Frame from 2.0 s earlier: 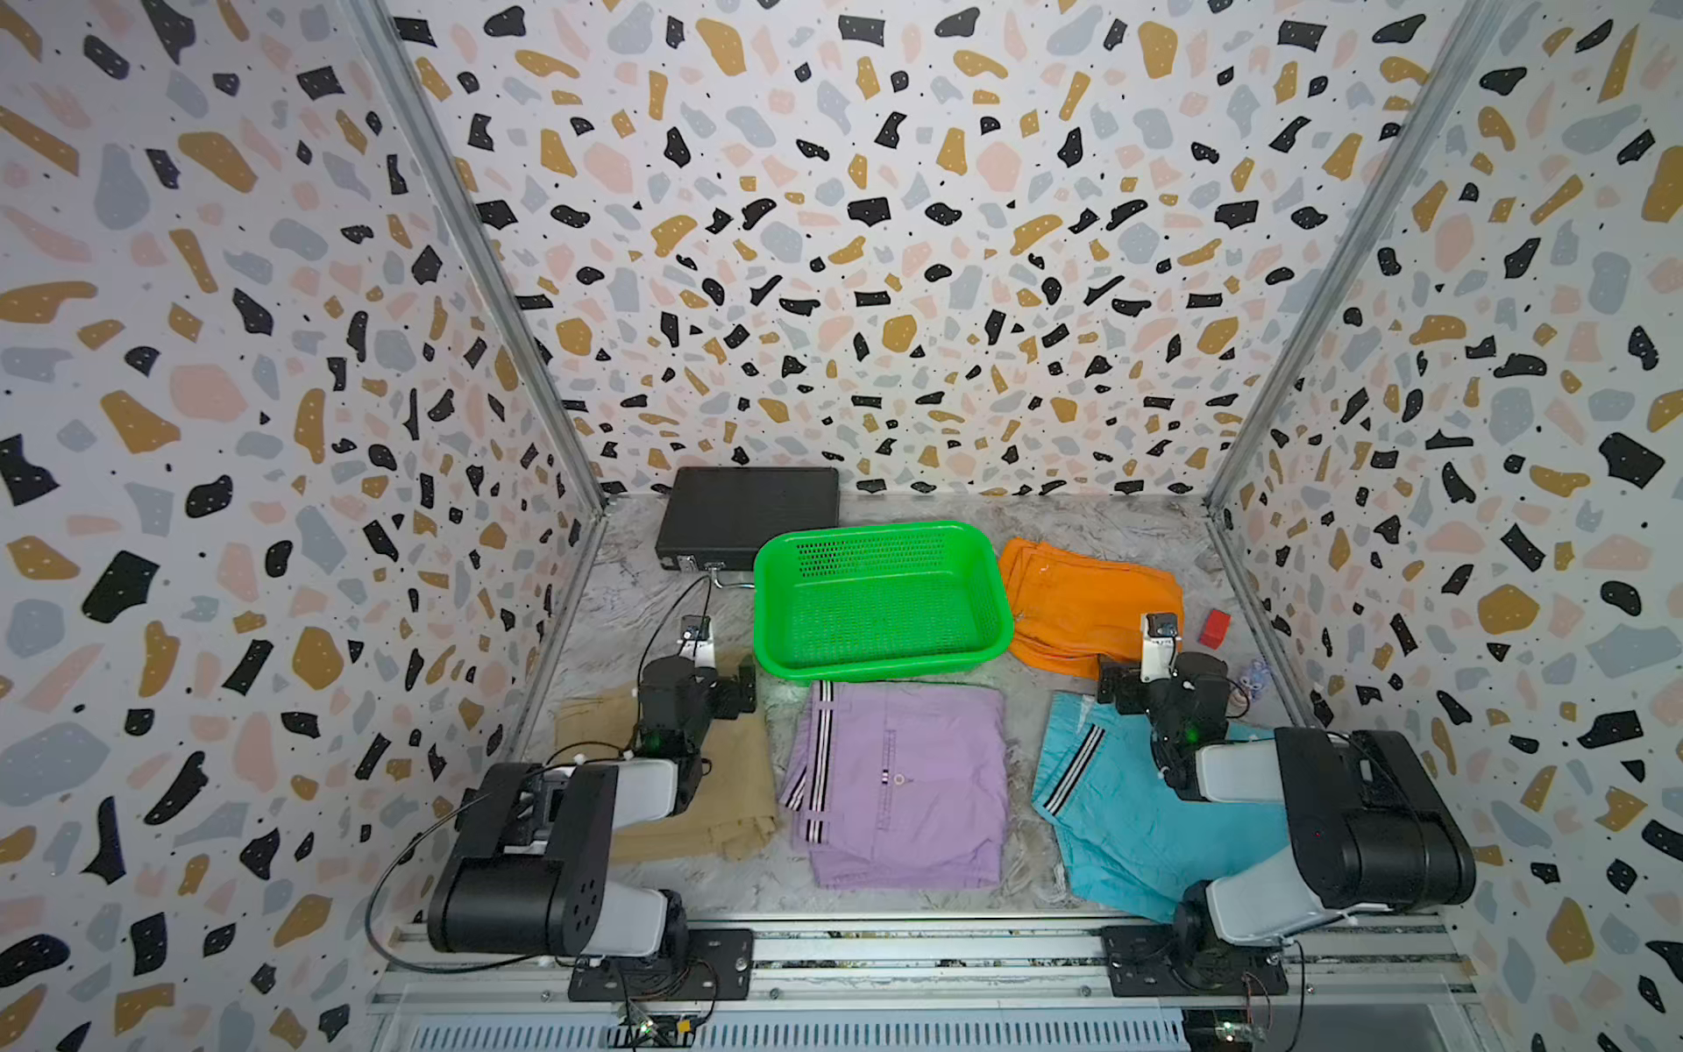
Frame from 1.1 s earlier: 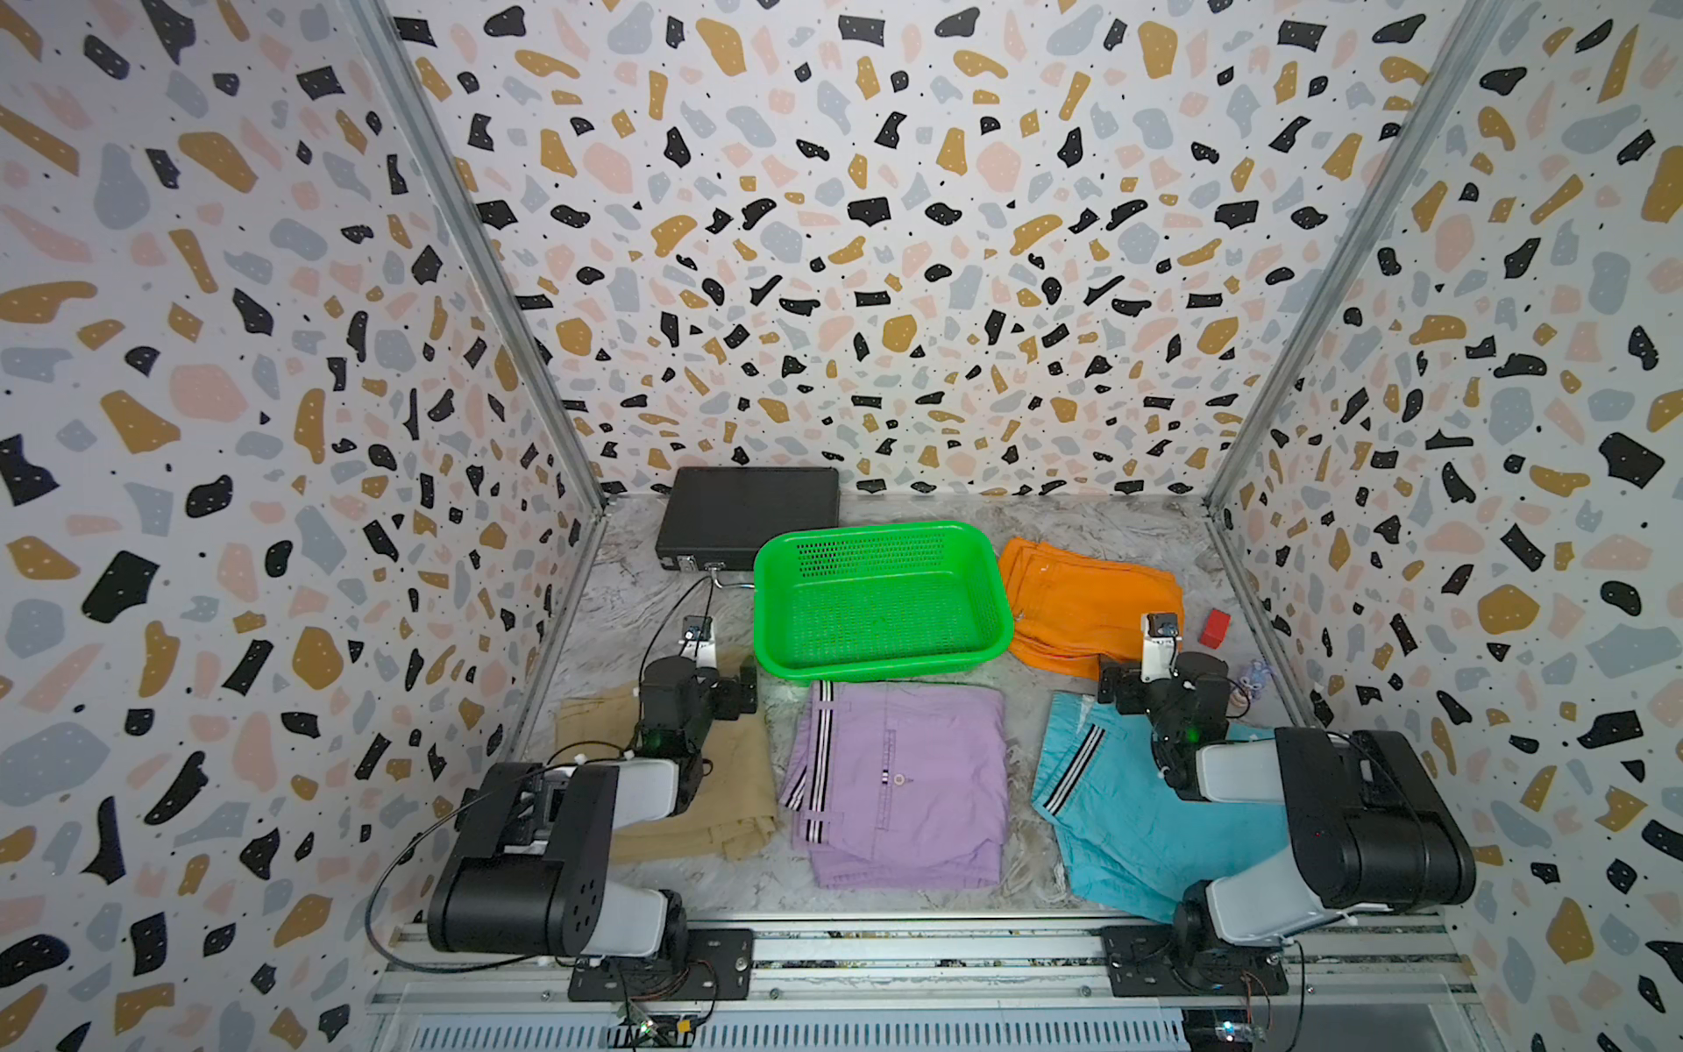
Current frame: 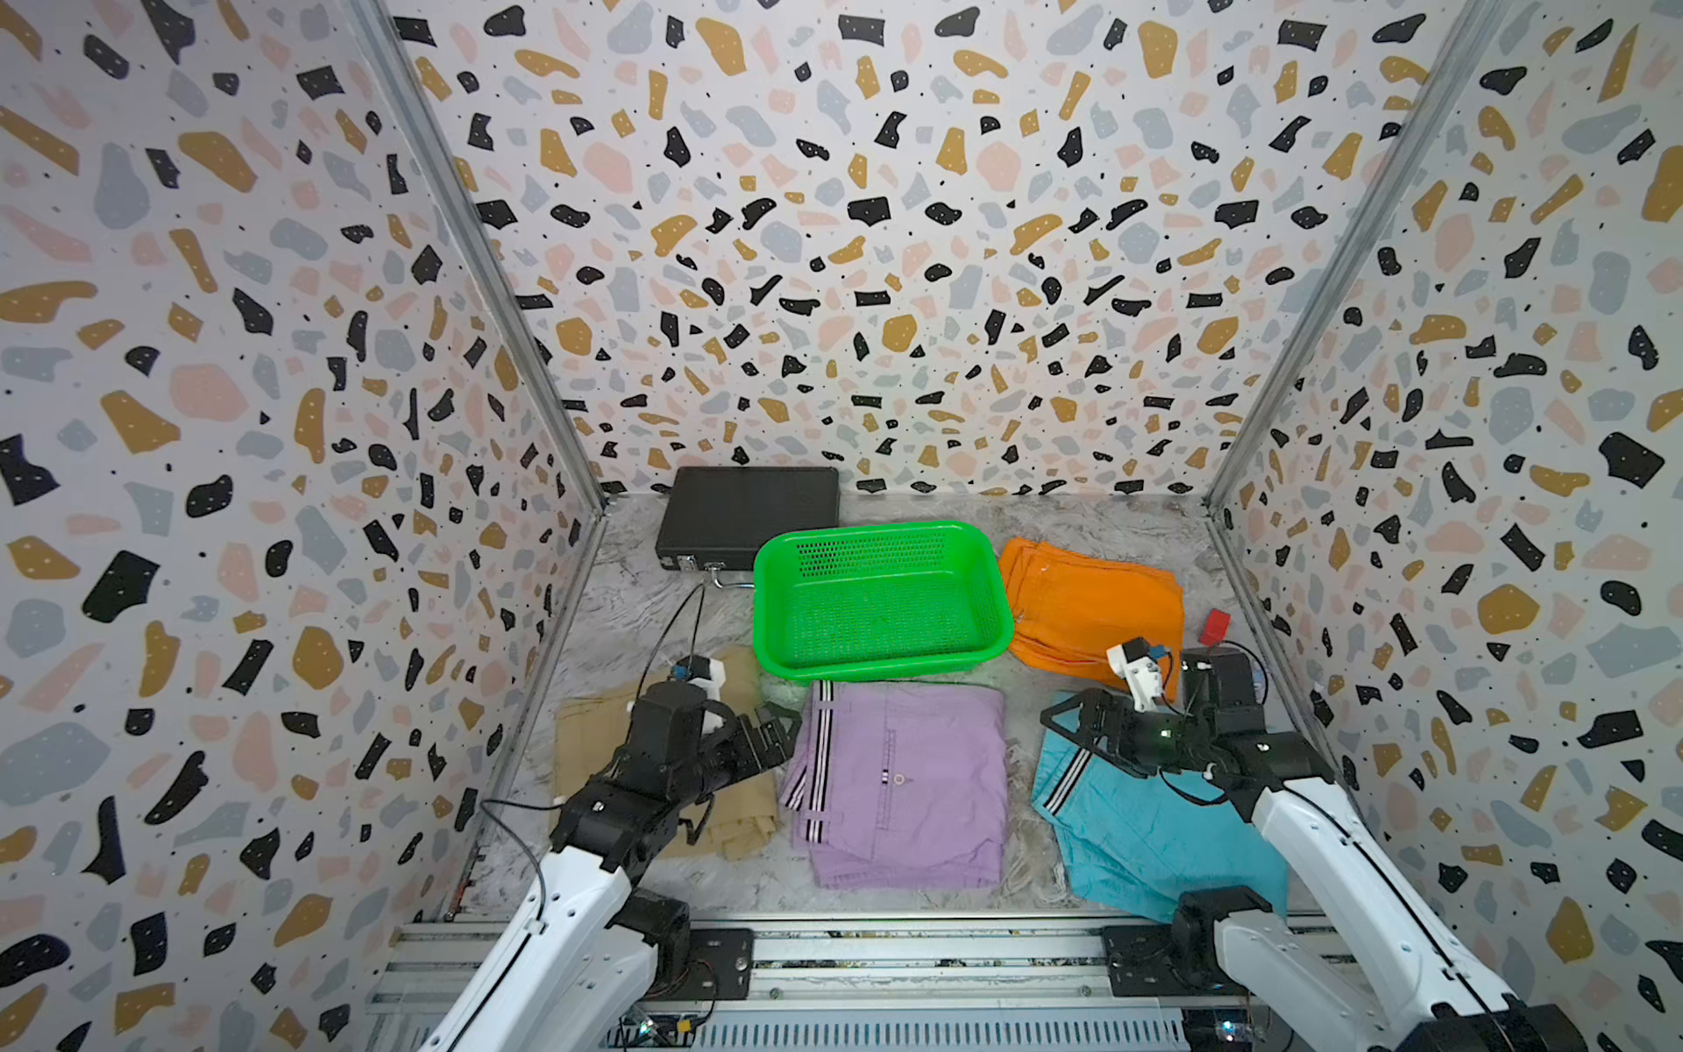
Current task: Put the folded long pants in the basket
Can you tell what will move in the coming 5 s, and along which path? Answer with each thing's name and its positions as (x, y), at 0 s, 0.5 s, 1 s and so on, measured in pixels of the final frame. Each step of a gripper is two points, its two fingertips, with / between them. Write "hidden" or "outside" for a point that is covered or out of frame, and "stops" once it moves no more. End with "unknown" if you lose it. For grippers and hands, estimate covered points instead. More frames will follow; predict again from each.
folded purple pants: (899, 784) (899, 784) (901, 784) (908, 784) (915, 786) (915, 758) (897, 677) (880, 616) stops
left gripper: (794, 713)/(786, 755) (820, 744)/(797, 773) (831, 743)/(811, 766) (841, 749)/(825, 765) (845, 766)/(835, 778) (840, 739)/(833, 751) (822, 654)/(815, 666) (813, 595)/(807, 605) (826, 590)/(819, 600) (819, 584)/(806, 601) (781, 579)/(758, 613)
right gripper: (1041, 715)/(1078, 752) (989, 773)/(1031, 802) (985, 762)/(1011, 778) (993, 758)/(1002, 768) (996, 752)/(1004, 762) (997, 718)/(1005, 729) (975, 634)/(983, 643) (944, 579)/(952, 587) (951, 580)/(959, 588) (949, 579)/(964, 590) (935, 573)/(967, 593)

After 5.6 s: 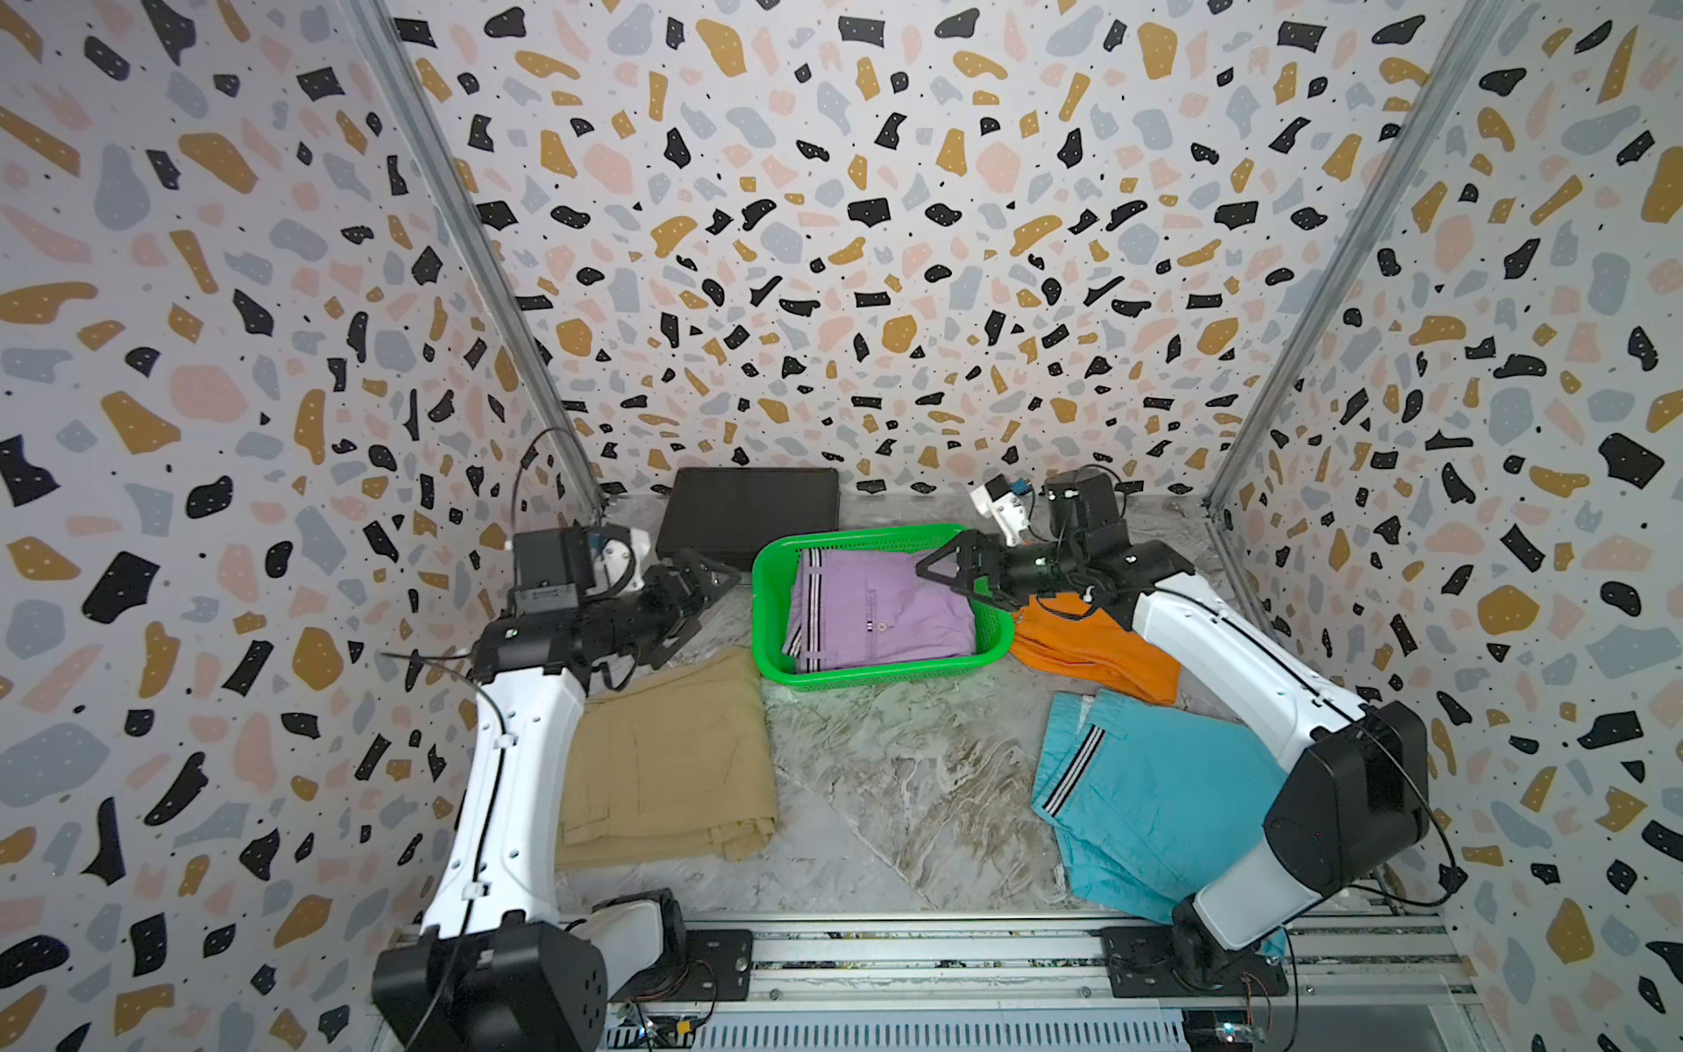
folded khaki pants: (665, 765) (665, 765) (713, 779) (760, 793) (807, 807) (891, 803) (916, 802) (917, 798) (916, 794) (906, 734) (890, 639)
left gripper: (736, 573)/(699, 626) (689, 655)/(655, 705) (699, 670)/(662, 721) (708, 685)/(669, 738) (718, 700)/(676, 755) (788, 741)/(739, 796) (825, 754)/(779, 807) (832, 756)/(800, 792) (833, 757)/(816, 773) (831, 693)/(822, 701) (828, 585)/(819, 595)
right gripper: (918, 565)/(970, 597) (807, 763)/(857, 765) (840, 771)/(877, 775) (872, 778)/(896, 785) (905, 786)/(915, 794) (990, 797)/(1001, 805) (1013, 800)/(1024, 807) (1013, 791)/(1024, 800) (1011, 780)/(1021, 790) (996, 728)/(1007, 738) (973, 648)/(984, 658)

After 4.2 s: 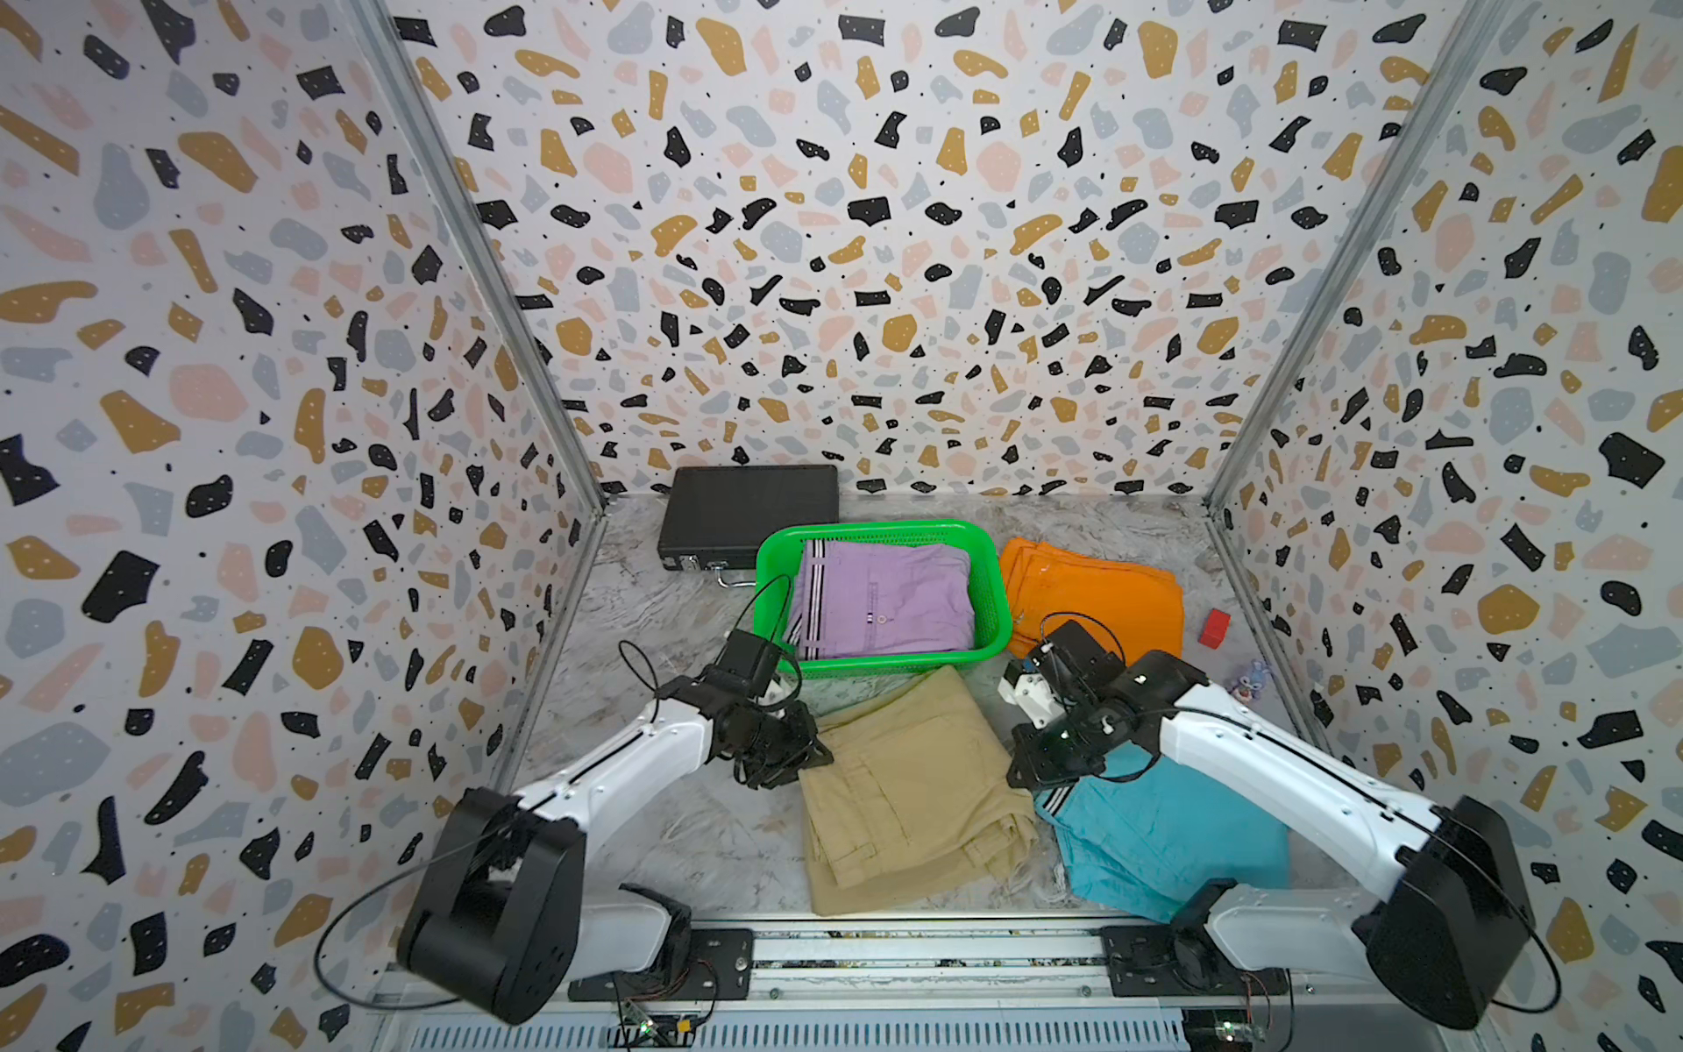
folded khaki pants: (915, 792) (900, 696) (884, 600) stops
left gripper: (834, 757)/(823, 765) (830, 650)/(821, 659) (826, 542)/(818, 553) (828, 535)/(820, 545) (831, 554)/(823, 562) (837, 561)/(818, 575) (846, 565)/(812, 587) (852, 565)/(806, 594) (854, 565)/(807, 599) (875, 643)/(855, 688) (938, 762)/(935, 806)
right gripper: (1010, 776)/(1020, 786) (987, 696)/(998, 706) (964, 616)/(975, 626) (962, 608)/(973, 618) (965, 619)/(975, 627) (956, 609)/(971, 618) (945, 593)/(965, 605) (935, 582)/(960, 594) (943, 583)/(972, 597) (1013, 601)/(1033, 639) (1068, 679)/(1086, 722)

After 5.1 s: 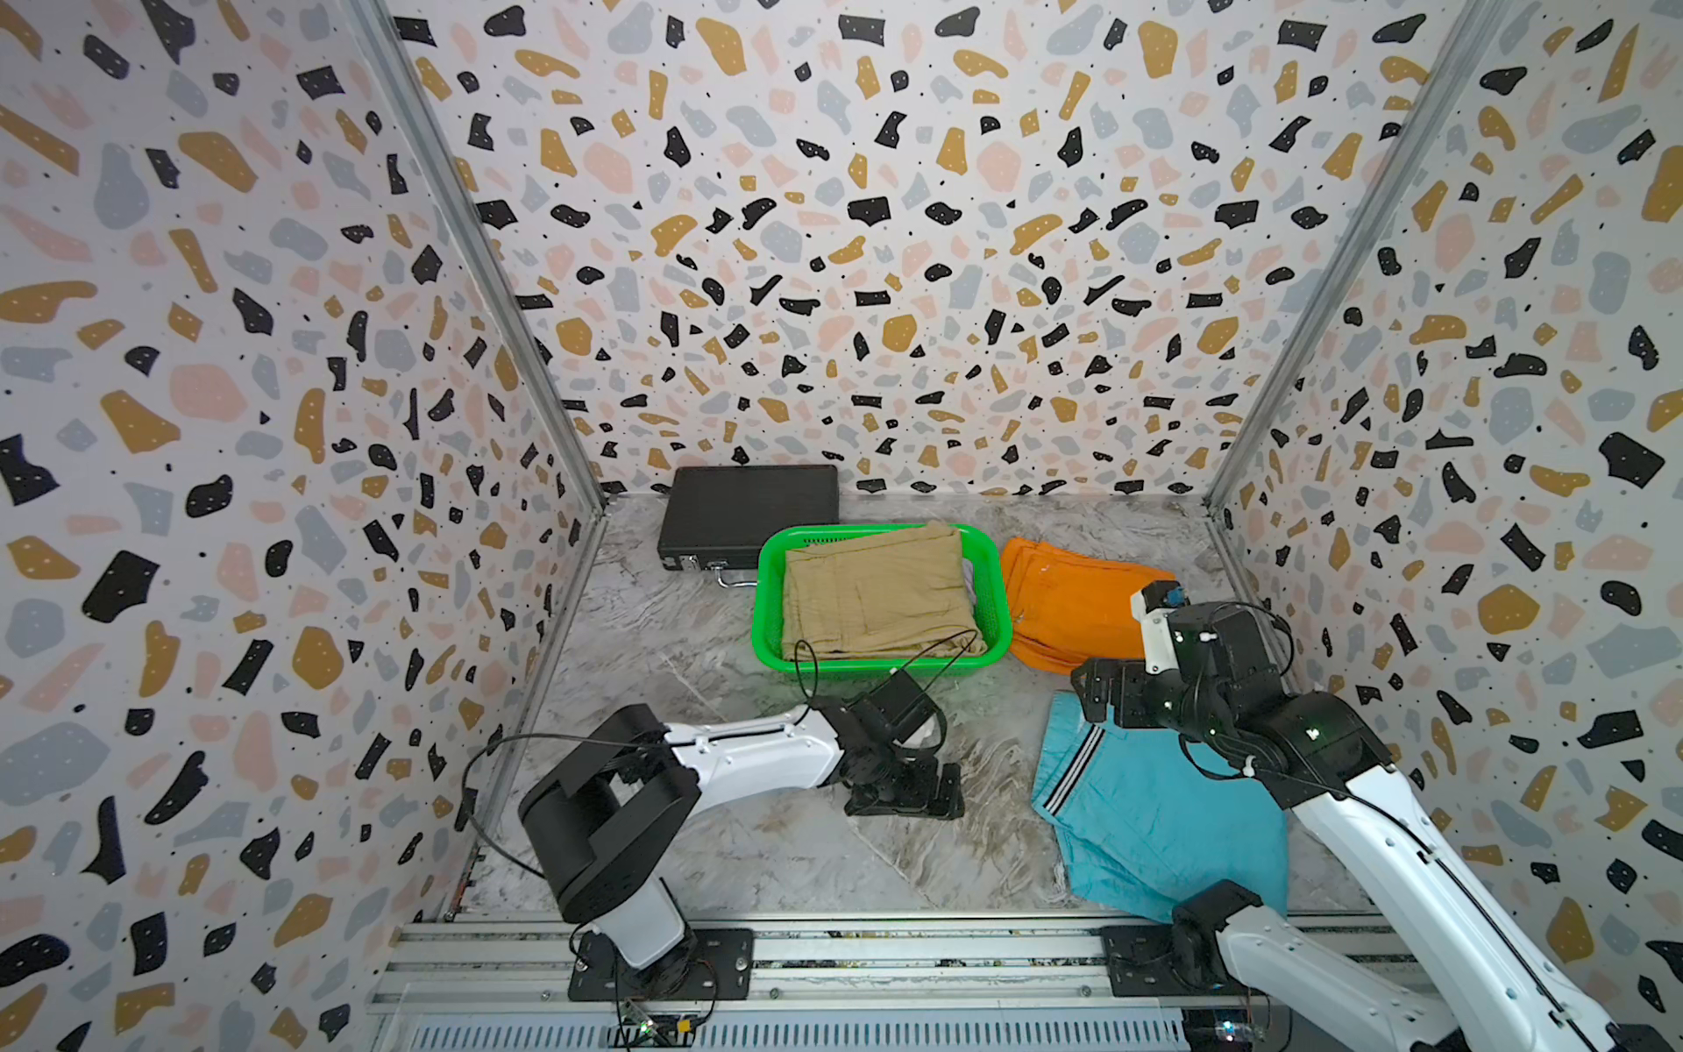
folded turquoise pants: (1162, 807) (1162, 807) (1181, 818) (1136, 821) (970, 818) (955, 792) (952, 789) (969, 769) (961, 672) (921, 597) (911, 598)
left gripper: (957, 771)/(955, 815) (1047, 747)/(1044, 792) (1107, 784)/(1099, 794) (1036, 800)/(1028, 810) (878, 800)/(870, 810) (868, 773)/(860, 784) (870, 773)/(863, 784) (875, 753)/(867, 764) (859, 671)/(851, 684) (830, 597)/(822, 610) (828, 585)/(820, 597)
right gripper: (1073, 679)/(1089, 723) (1084, 676)/(1097, 721) (1099, 671)/(1110, 715) (1099, 671)/(1110, 715) (1052, 692)/(1068, 729) (1020, 781)/(1070, 802) (1018, 794)/(1028, 802) (1040, 762)/(1048, 770) (1044, 679)/(1052, 689) (990, 590)/(998, 600) (973, 592)/(981, 601)

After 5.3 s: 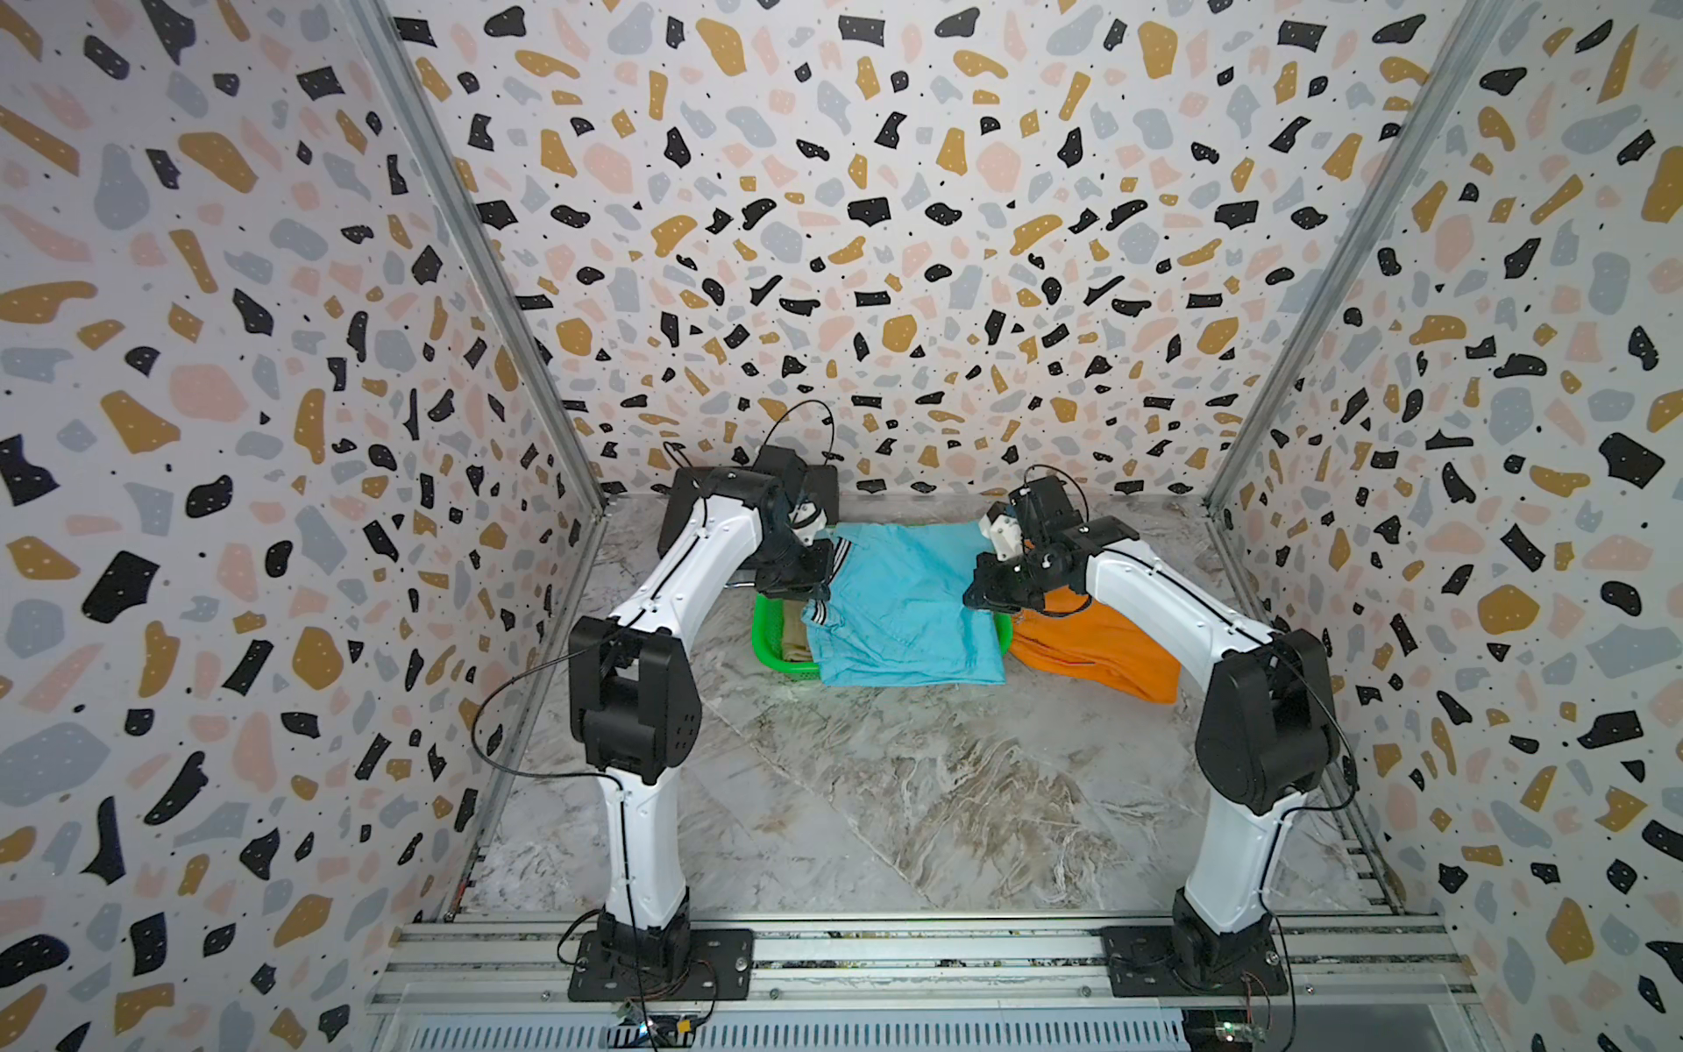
folded orange pants: (1091, 618) (1091, 618) (1091, 618) (1091, 618) (1091, 618) (1091, 618) (1092, 606) (1114, 657) (1129, 760) (1099, 787) (1057, 781)
small red block: hidden hidden hidden hidden hidden (1215, 626) (1216, 626) (1225, 630) (1244, 647) stops
left gripper: (828, 581)/(820, 592) (820, 566)/(813, 576) (820, 593)/(813, 604) (818, 587)/(789, 613) (815, 630)/(784, 658) (813, 673)/(778, 702) (814, 673)/(780, 702) (823, 676)/(785, 707) (859, 701)/(806, 737) (917, 756)/(863, 783) (939, 768)/(889, 794)
right gripper: (965, 597)/(973, 605) (953, 585)/(963, 593) (956, 612)/(966, 620) (946, 614)/(986, 629) (1012, 640)/(1057, 683) (1078, 665)/(1128, 736) (1075, 631)/(1105, 683) (1105, 695)/(1123, 722) (1133, 803)/(1150, 829) (1108, 849)/(1122, 862) (1060, 823)/(1090, 847)

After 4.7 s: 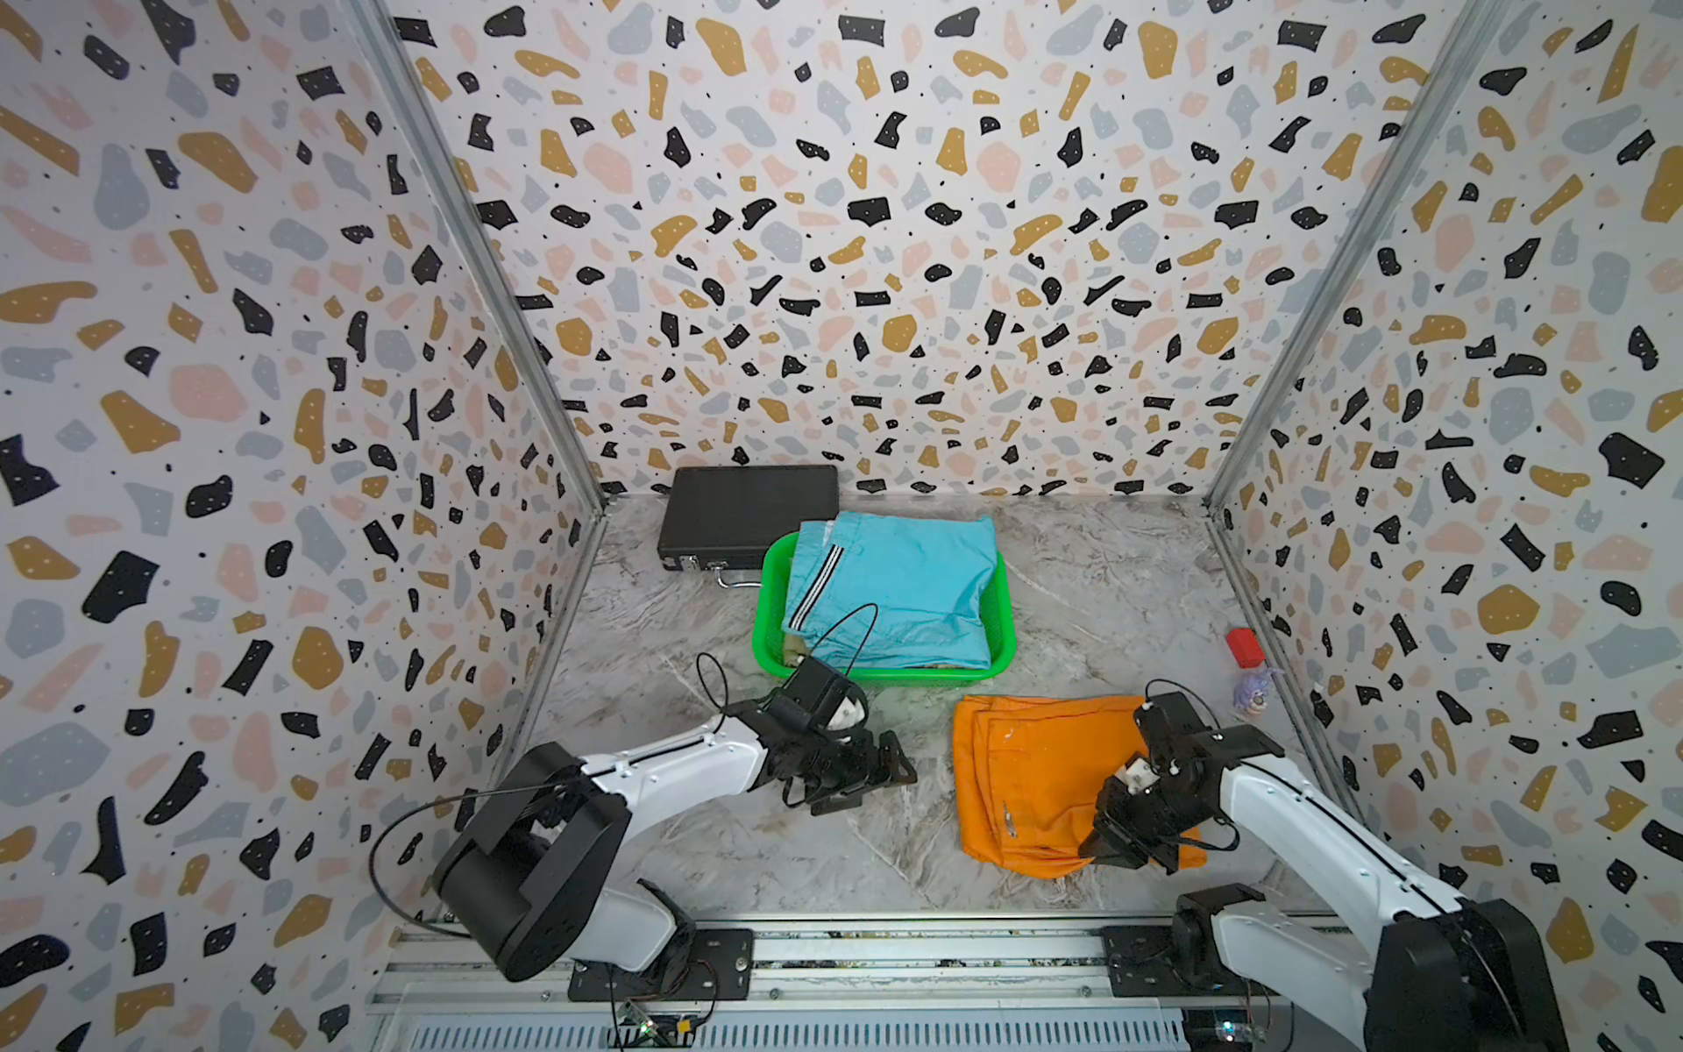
folded orange pants: (1073, 784) (1047, 778) (1057, 781) (997, 794) (949, 805) (948, 805) (957, 768) (942, 659) (918, 584) (909, 595) (895, 565)
left gripper: (915, 773)/(863, 802) (955, 765)/(907, 789) (965, 776)/(955, 789) (907, 778)/(899, 789) (863, 786)/(855, 797) (863, 781)/(855, 792) (865, 755)/(857, 765) (852, 652)/(843, 665) (834, 573)/(826, 584) (834, 578)/(826, 588) (818, 552)/(810, 563)
right gripper: (1084, 847)/(1099, 860) (1044, 807)/(1084, 839) (1057, 755)/(1110, 776) (1052, 750)/(1104, 768) (1039, 763)/(1091, 789) (1034, 768)/(1060, 784) (1041, 729)/(1052, 739) (1044, 634)/(1052, 644) (1012, 555)/(1020, 563) (990, 564)/(998, 572) (979, 537)/(987, 545)

